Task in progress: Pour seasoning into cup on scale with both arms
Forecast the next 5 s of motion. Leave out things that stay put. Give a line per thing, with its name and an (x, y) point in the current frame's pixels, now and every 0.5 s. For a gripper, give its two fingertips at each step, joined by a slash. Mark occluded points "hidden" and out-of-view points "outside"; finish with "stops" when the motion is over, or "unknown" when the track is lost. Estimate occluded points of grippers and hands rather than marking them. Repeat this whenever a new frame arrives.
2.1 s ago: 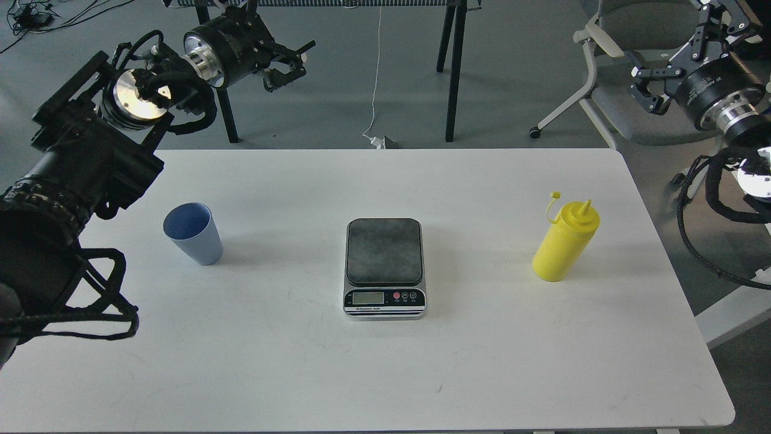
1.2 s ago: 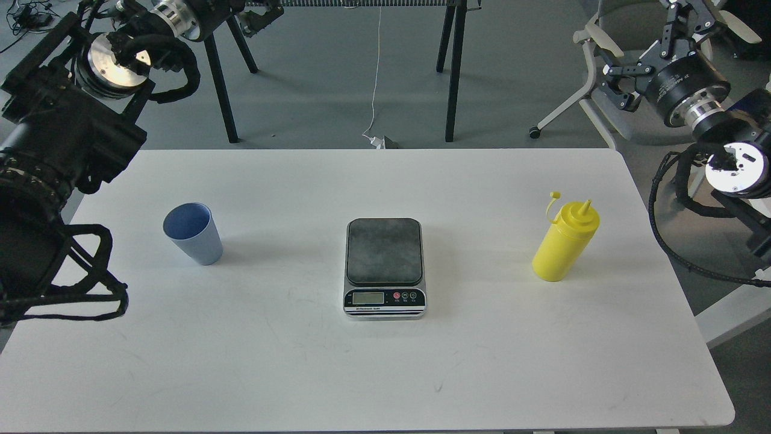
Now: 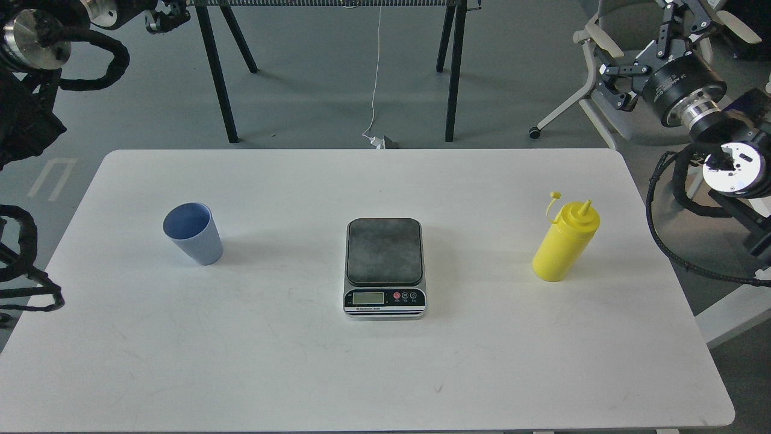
robot's left gripper: outside outside outside outside (297, 55)/(253, 39) (232, 147)/(194, 113) (198, 191)/(165, 154) (205, 215)/(174, 179) (196, 219)/(164, 185) (199, 221)/(167, 187) (201, 228)/(171, 195)
robot's right gripper: outside/(605, 45) outside/(605, 49) outside/(604, 51) (652, 5)/(604, 57) (653, 15)/(606, 66) (652, 19)/(605, 70) (647, 27)/(601, 76) (646, 29)/(600, 79) (646, 35)/(600, 84) stops

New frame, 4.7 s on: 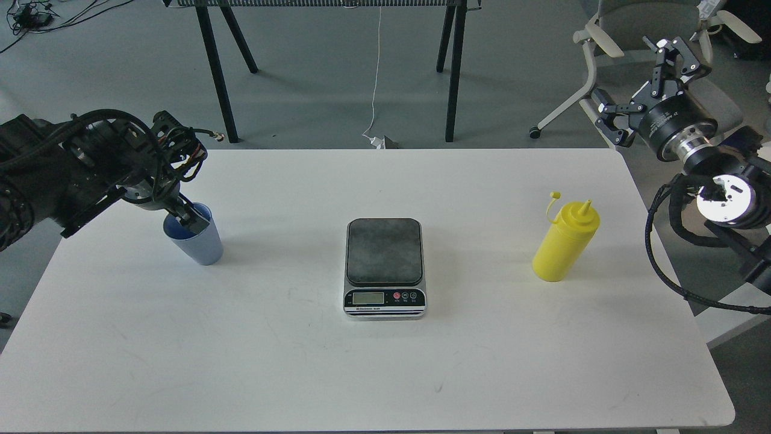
blue plastic cup: (194, 234) (194, 234) (194, 234) (195, 235) (196, 235) (201, 222) (204, 210) (209, 190) (281, 177) (353, 187) (382, 213)
robot's left gripper: (202, 226)/(170, 192) (199, 229)/(171, 199) (194, 227)/(175, 205) (188, 225)/(176, 211) (186, 219)/(183, 216) (192, 206)/(189, 204) (192, 201)/(190, 199) (199, 178)/(197, 176) (258, 159)/(256, 157) (351, 171)/(350, 168) (376, 201)/(375, 198)
robot's right gripper: (649, 37)/(603, 86) (647, 42)/(602, 90) (647, 43)/(602, 91) (647, 47)/(602, 94) (651, 48)/(606, 95) (648, 53)/(604, 100) (648, 53)/(604, 100) (645, 54)/(601, 100) (645, 57)/(602, 103) (646, 59)/(603, 105) (638, 63)/(596, 108)

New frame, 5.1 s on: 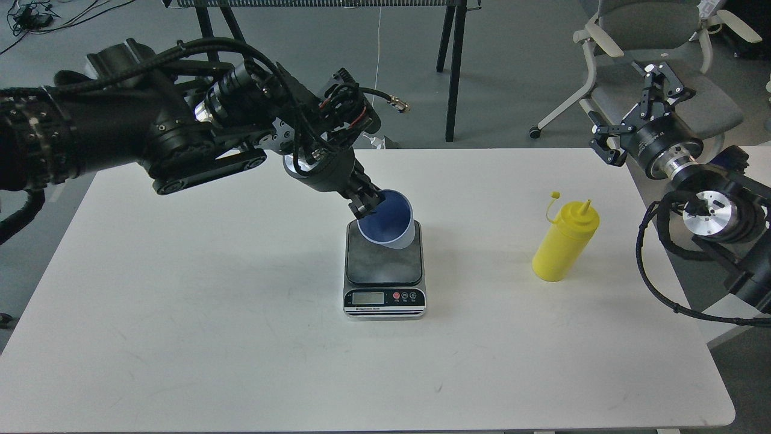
blue plastic cup: (387, 219) (384, 231) (388, 238) (387, 238) stops
robot's left gripper: (380, 205)/(378, 202) (379, 217)/(377, 213) (381, 222)/(379, 217) (383, 221)/(378, 211) (396, 168)/(385, 157) (342, 6)/(324, 8) outside outside outside outside outside
robot's right gripper: (638, 63)/(596, 108) (640, 64)/(599, 110) (639, 64)/(598, 109) (640, 67)/(598, 112) (639, 68)/(597, 113) (638, 63)/(596, 108) (622, 40)/(579, 88) (624, 19)/(575, 66) (636, 5)/(576, 48) outside/(717, 27) (695, 181)/(634, 195)

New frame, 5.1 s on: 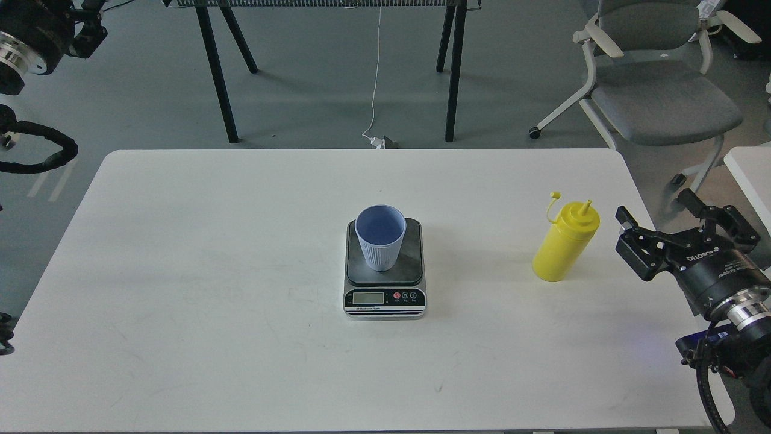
yellow squeeze bottle: (565, 241) (565, 241) (565, 241) (565, 241) (565, 241) (565, 241) (563, 239) (556, 238) (571, 106) (531, 30) (424, 82)
robot's left gripper: outside outside/(108, 8) outside/(111, 12) outside/(111, 19) outside/(111, 26) outside/(110, 33) outside/(111, 34) outside/(110, 35) outside/(112, 43) outside/(112, 41) outside/(114, 49)
robot's right gripper: (684, 196)/(624, 211) (671, 263)/(615, 280) (633, 263)/(581, 280) (615, 255)/(565, 271) (601, 242)/(552, 257) (598, 231)/(549, 247) (590, 224)/(542, 239) (551, 229)/(546, 231) (585, 128)/(581, 130) (525, 8)/(522, 14) (414, 74)/(416, 77)

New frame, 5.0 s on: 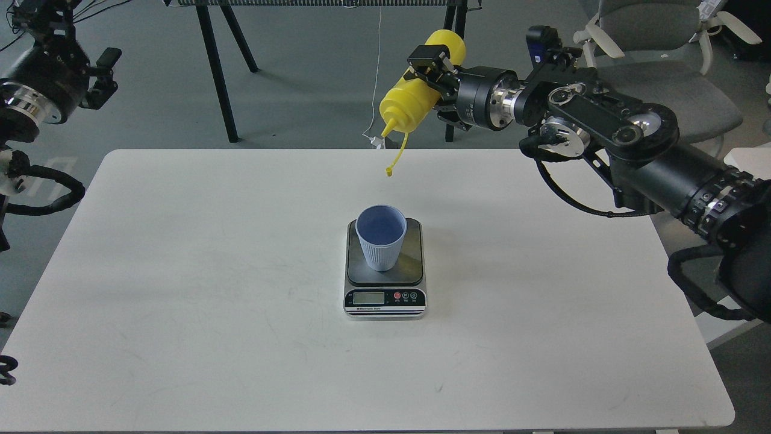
yellow squeeze bottle: (420, 83) (400, 88) (404, 90) (406, 104) (409, 115) (411, 126) (406, 136) (404, 144) (408, 144) (392, 72) hidden
robot's left gripper: outside/(114, 49) (86, 3)/(117, 56) (86, 5)/(117, 58) (86, 8)/(117, 61) (87, 10)/(117, 63) (96, 15)/(125, 67) (97, 16)/(126, 67) (96, 16)/(125, 68) (97, 16)/(126, 68) (93, 16)/(122, 68) (90, 16)/(118, 68)
robot's right gripper: (413, 75)/(414, 79) (383, 87)/(387, 88) (392, 93)/(396, 94) (395, 114)/(399, 114) (401, 127)/(406, 128) (401, 129)/(405, 130) (395, 136)/(399, 137) (392, 144)/(396, 146) (397, 144)/(402, 146) (387, 57)/(391, 61) outside

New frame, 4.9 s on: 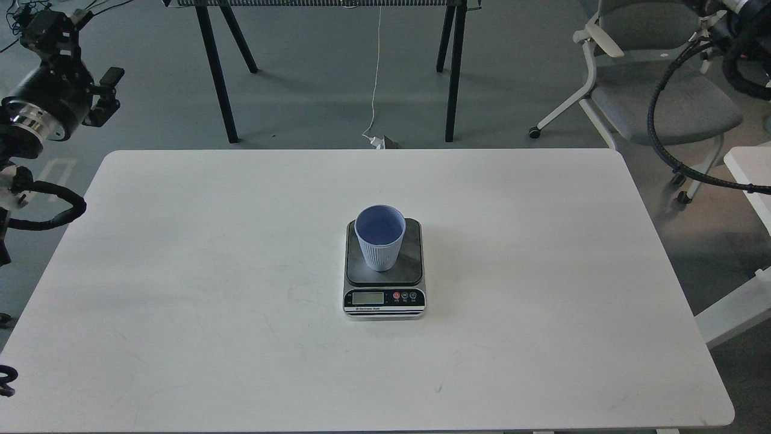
yellow squeeze bottle: hidden (671, 54) (568, 187) (567, 208) (566, 229) (564, 241) (552, 245) stops
robot's left gripper: (90, 16)/(118, 68) (87, 23)/(114, 74) (84, 29)/(111, 80) (89, 31)/(114, 82) (87, 30)/(112, 81) (84, 29)/(109, 80) (82, 28)/(108, 80) (84, 30)/(110, 81) (83, 29)/(108, 80) (81, 26)/(109, 78) (79, 5)/(108, 59)
robot's right gripper: outside (673, 33)/(666, 35) (568, 175)/(563, 175) (572, 210)/(567, 210) (568, 228)/(560, 227) (583, 235)/(544, 233) (579, 239)/(534, 239) (580, 246)/(534, 248) (591, 268)/(543, 272) (716, 246)/(652, 262) outside/(721, 130)

